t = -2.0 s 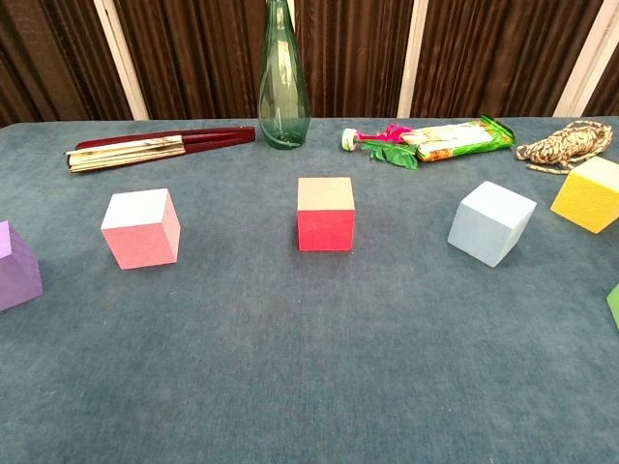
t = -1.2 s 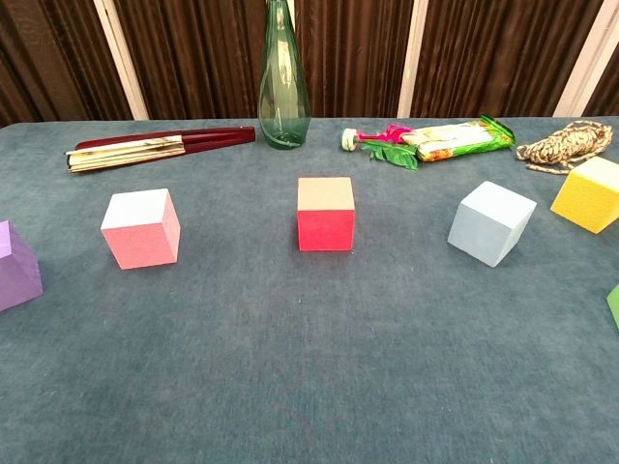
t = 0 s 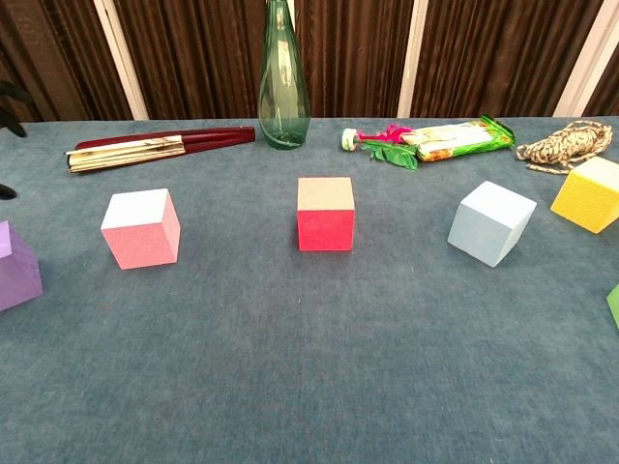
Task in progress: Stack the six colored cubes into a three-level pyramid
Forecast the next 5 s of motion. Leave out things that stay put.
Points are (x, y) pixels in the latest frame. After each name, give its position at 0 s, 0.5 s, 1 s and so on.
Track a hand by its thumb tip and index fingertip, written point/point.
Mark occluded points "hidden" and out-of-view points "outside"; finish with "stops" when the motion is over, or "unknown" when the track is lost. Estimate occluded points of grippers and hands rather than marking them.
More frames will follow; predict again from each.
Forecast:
pink cube: (142, 229) (142, 229) (142, 229) (143, 231) (184, 209) (236, 187) (263, 206) (265, 213) (266, 214) stops
left robot hand: (14, 195)/(30, 101) (102, 221)/(120, 140) (118, 236)/(135, 157) (134, 241)/(149, 162) (180, 218)/(196, 136) (232, 196)/(246, 109) (260, 214)/(274, 139) (261, 219)/(277, 145) (263, 220)/(278, 146) (266, 222)/(280, 148) (267, 224)/(280, 149)

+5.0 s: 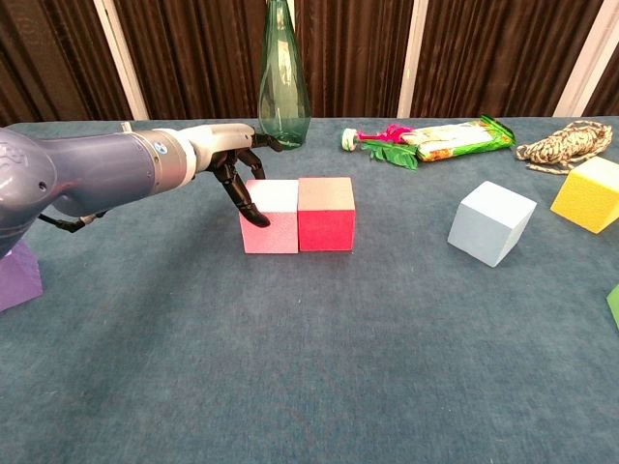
left robot hand: (267, 224)/(280, 149) (267, 222)/(281, 147) (267, 221)/(280, 148) (268, 227)/(281, 154) (255, 224)/(273, 150) (234, 222)/(253, 149) (264, 225)/(283, 148) (274, 226)/(290, 149) (280, 224)/(294, 146) (271, 230)/(286, 154) (268, 227)/(284, 150)

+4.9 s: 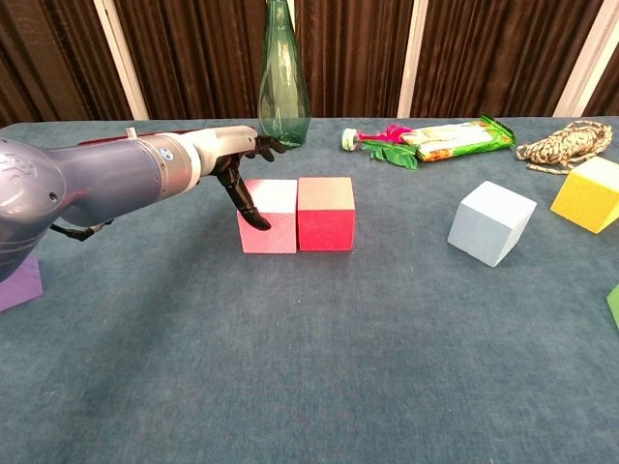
pink cube: (267, 216) (268, 216) (270, 215) (268, 215) (267, 216) (267, 216) (272, 216) (281, 215) stops
red cube: (326, 214) (326, 214) (326, 214) (326, 214) (326, 214) (326, 214) (328, 213) (337, 211) stops
left robot hand: (268, 227)/(283, 151) (271, 225)/(285, 149) (274, 227)/(287, 150) (260, 229)/(276, 153) (232, 226)/(250, 149) (219, 214)/(237, 139) (238, 218)/(258, 146) (253, 221)/(270, 149) (231, 209)/(250, 133) (139, 169)/(155, 75) outside

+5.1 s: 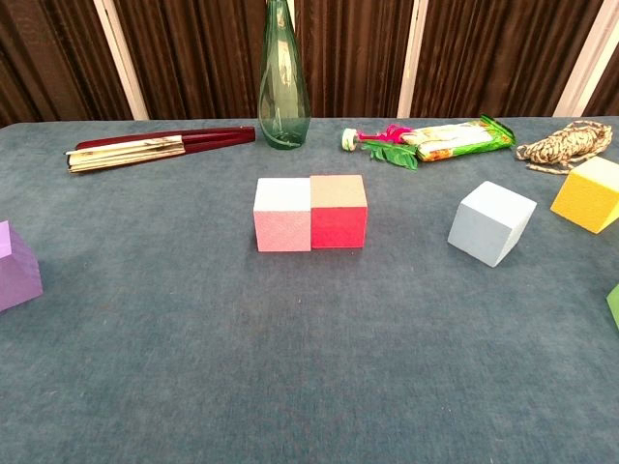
light blue cube: (491, 223) (491, 223) (491, 223) (492, 223) (493, 221) (477, 208) (441, 194) (409, 198) (395, 197) (395, 203) (393, 206)
right robot hand: outside (549, 214)/(528, 126) (480, 229)/(467, 155) (474, 228)/(471, 158) (482, 228)/(481, 163) (470, 218)/(455, 149) (440, 209)/(397, 140) (410, 214)/(355, 153) (399, 212)/(341, 154) (399, 217)/(340, 162) (396, 219)/(338, 165)

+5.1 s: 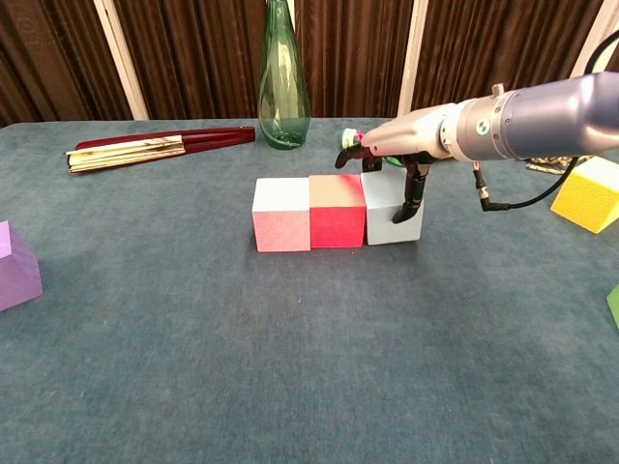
left robot hand: outside outside outside outside outside (42, 159)/(48, 52) (180, 195)/(199, 100) (241, 225)/(260, 138) (265, 226)/(281, 144) (276, 227)/(290, 149) (278, 226)/(292, 150)
right robot hand: (396, 219)/(338, 165) (397, 218)/(339, 165) (404, 217)/(349, 158) (450, 200)/(406, 125) (559, 196)/(529, 104) (600, 202)/(577, 102) (605, 190)/(587, 93) (610, 188)/(598, 92) (602, 191)/(590, 98) (601, 188)/(589, 95) (598, 188)/(585, 95)

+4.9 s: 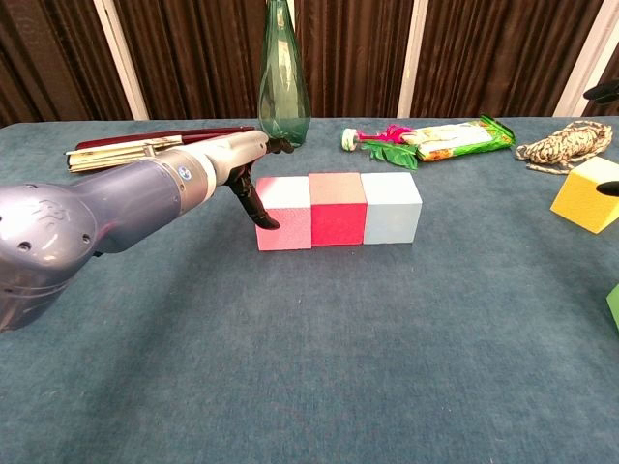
left robot hand: (278, 226)/(291, 150) (279, 228)/(293, 151) (279, 230)/(291, 155) (278, 229)/(290, 154) (277, 228)/(289, 152) (275, 228)/(288, 152) (273, 225)/(288, 146) (275, 213)/(289, 132) (286, 212)/(298, 133) (289, 216)/(300, 139) (291, 217)/(302, 140)
right robot hand: (599, 188)/(586, 95) (596, 190)/(583, 97) (594, 192)/(581, 99) (594, 193)/(579, 101) (593, 195)/(579, 103) (593, 196)/(579, 104) (592, 194)/(579, 101) (590, 190)/(576, 97) (590, 189)/(577, 97) (590, 190)/(576, 99) (588, 194)/(574, 102)

